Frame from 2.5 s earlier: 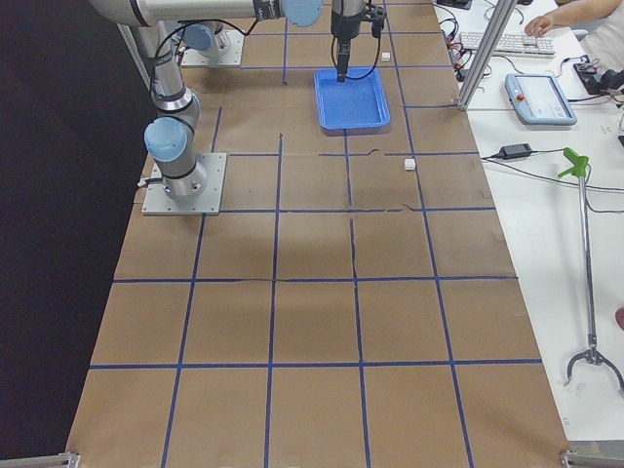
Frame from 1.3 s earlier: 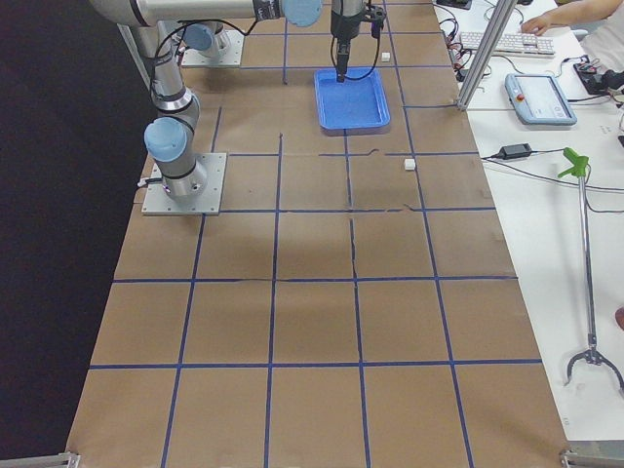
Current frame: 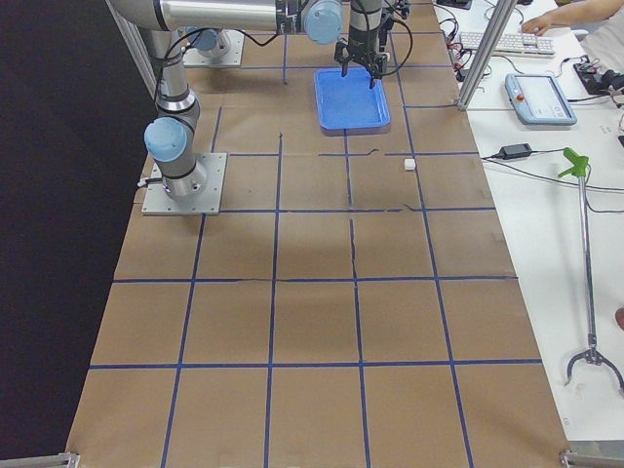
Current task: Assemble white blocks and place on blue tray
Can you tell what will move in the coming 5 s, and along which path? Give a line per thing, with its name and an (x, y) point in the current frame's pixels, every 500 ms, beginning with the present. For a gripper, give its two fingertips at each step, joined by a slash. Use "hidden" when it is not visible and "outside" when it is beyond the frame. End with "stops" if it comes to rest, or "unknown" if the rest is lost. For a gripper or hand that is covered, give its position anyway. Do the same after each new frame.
white block: (385, 57) hidden hidden hidden (381, 53) (365, 66) (355, 82) (348, 92) stops
right gripper: (371, 88)/(344, 76) (411, 94)/(377, 93) (417, 114)/(384, 113) (422, 134)/(390, 134) (426, 151)/(395, 151) (424, 161)/(394, 161) (422, 163)/(397, 163) (419, 165)/(400, 165) (416, 165)/(403, 165) (413, 158)/(403, 158) (411, 148)/(402, 148)
left gripper: outside outside outside outside (377, 56)/(382, 50) (360, 66)/(369, 63) (350, 82)/(359, 80) (342, 91)/(354, 91) (337, 91)/(358, 90) (333, 70)/(358, 69) (330, 39)/(356, 38)

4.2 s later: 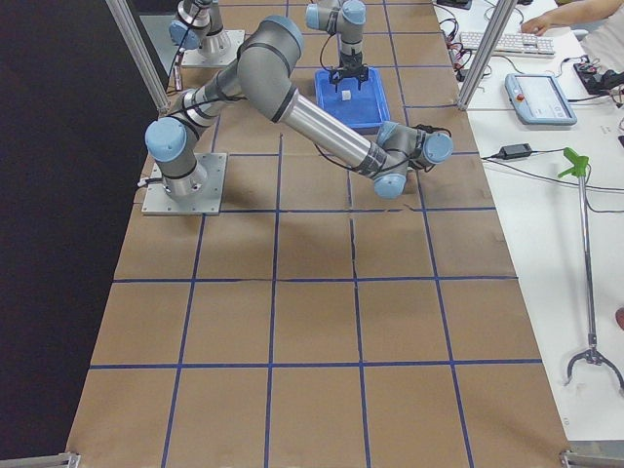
white block: hidden hidden hidden (388, 131) (375, 120) (361, 109) (351, 102) (349, 101) stops
right gripper: (414, 165)/(405, 165) (413, 155)/(403, 155) (407, 144)/(397, 144) (393, 131)/(383, 131) (379, 120)/(370, 120) (366, 109)/(356, 109) (356, 102)/(346, 102) (354, 101)/(344, 101) stops
left gripper: (335, 91)/(360, 90) (332, 60)/(357, 59) (330, 39)/(356, 38) outside outside outside outside outside outside outside outside

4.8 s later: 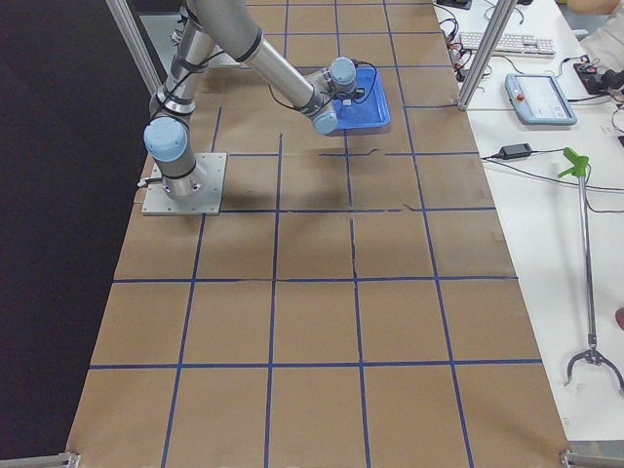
right gripper: (352, 101)/(341, 101) (352, 101)/(341, 101) (351, 101)/(341, 101) (351, 101)/(340, 101) (355, 101)/(338, 100) (359, 100)/(336, 99) (364, 102)/(339, 98) (371, 106)/(345, 98) (377, 109)/(350, 98) (359, 99)/(345, 89) (341, 89)/(339, 79)

